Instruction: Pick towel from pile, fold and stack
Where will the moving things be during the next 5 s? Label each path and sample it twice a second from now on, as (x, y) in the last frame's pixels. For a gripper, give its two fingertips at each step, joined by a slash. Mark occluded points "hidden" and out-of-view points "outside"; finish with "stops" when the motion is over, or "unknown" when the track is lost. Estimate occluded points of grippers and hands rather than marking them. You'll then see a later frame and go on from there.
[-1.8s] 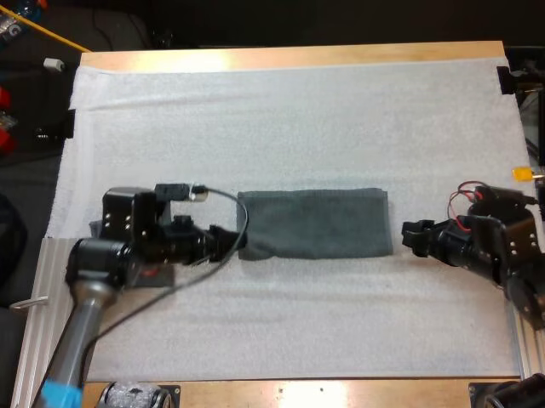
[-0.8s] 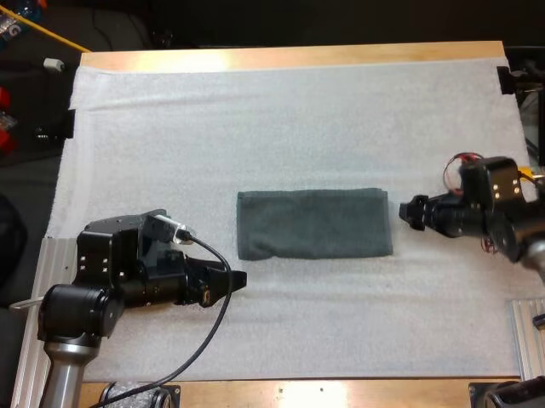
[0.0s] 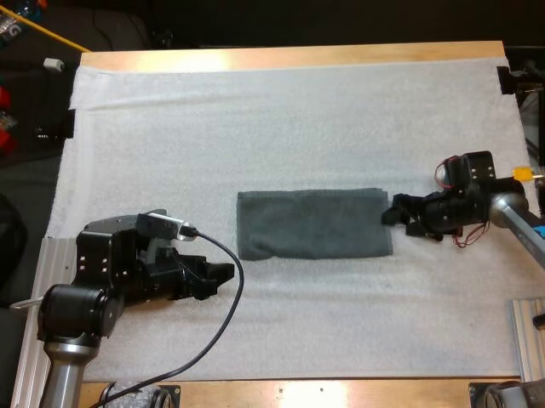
dark gray towel: (314, 224) (313, 224) (323, 229) (375, 234) (368, 236) (354, 236) stops
robot's left gripper: (208, 262)/(233, 264) (207, 269)/(233, 269) (207, 275)/(233, 275) (209, 288)/(234, 287) (210, 288)/(235, 287) (211, 288)/(235, 287) (211, 288)/(235, 287) (211, 288)/(235, 287) (211, 284)/(235, 284) (211, 284)/(235, 284) (214, 277)/(238, 277)
robot's right gripper: (388, 221)/(412, 224) (353, 224)/(377, 225) (383, 237)/(384, 237) (452, 233)/(452, 232) (379, 230)/(379, 230) (344, 239)/(345, 239) (319, 242)/(345, 237) (295, 255)/(320, 248) (305, 251)/(329, 243) (342, 256)/(369, 241) (399, 245)/(435, 231)

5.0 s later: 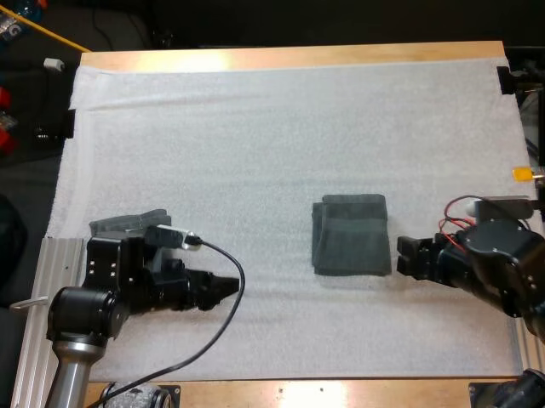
dark gray towel: (352, 235) (352, 235) (352, 235) (352, 235) (352, 235) (352, 235) (357, 236) (343, 231) (279, 218) (212, 219) (165, 230)
robot's left gripper: (214, 277)/(238, 277) (249, 252)/(270, 251) (289, 251)/(312, 247) (301, 238)/(324, 232) (312, 235)/(336, 227) (319, 244)/(346, 235) (342, 250)/(368, 243) (346, 239)/(348, 239) (275, 212)/(278, 212) (189, 207)/(192, 206) (153, 230)/(155, 229)
robot's right gripper: (399, 245)/(435, 231) (399, 245)/(435, 232) (395, 249)/(430, 235) (393, 252)/(428, 238) (393, 252)/(428, 238) (393, 252)/(428, 238) (393, 252)/(428, 238) (382, 265)/(412, 249) (369, 270)/(395, 252) stops

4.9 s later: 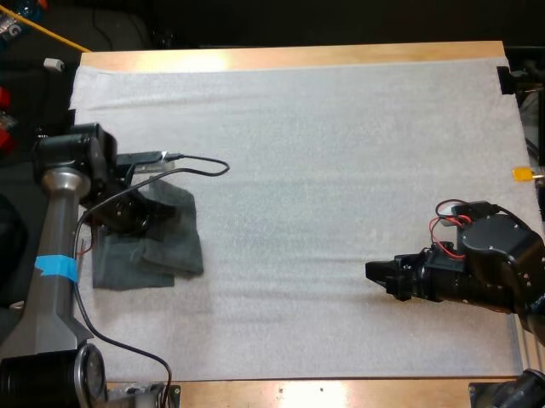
dark gray towel: (169, 228) (149, 239) (129, 250) (117, 257) stops
robot's left gripper: (158, 227)/(160, 227) (125, 234)/(128, 234) (97, 246)/(110, 244) (81, 246)/(123, 239) (115, 252)/(151, 241) (139, 255)/(172, 241) (122, 212)/(157, 199) (145, 209)/(184, 205) (125, 228)/(169, 229) (109, 242)/(156, 244) (87, 292)/(139, 295)
robot's right gripper: (369, 270)/(395, 252) (369, 270)/(395, 252) (369, 270)/(395, 252) (368, 271)/(394, 253) (368, 271)/(394, 253) (368, 271)/(394, 253) (374, 245)/(404, 227) (430, 197)/(467, 187) (502, 202)/(543, 199) (534, 230)/outside outside

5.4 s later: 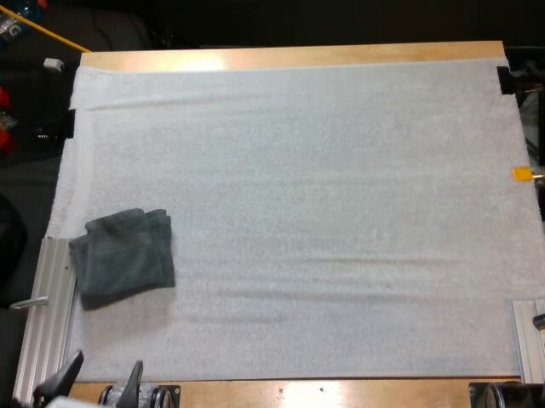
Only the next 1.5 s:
robot's left gripper: (79, 364)/(132, 370) (94, 364)/(144, 372) (95, 317)/(145, 322) (112, 297)/(158, 301)
robot's right gripper: outside outside (538, 307)/outside (513, 287)/outside

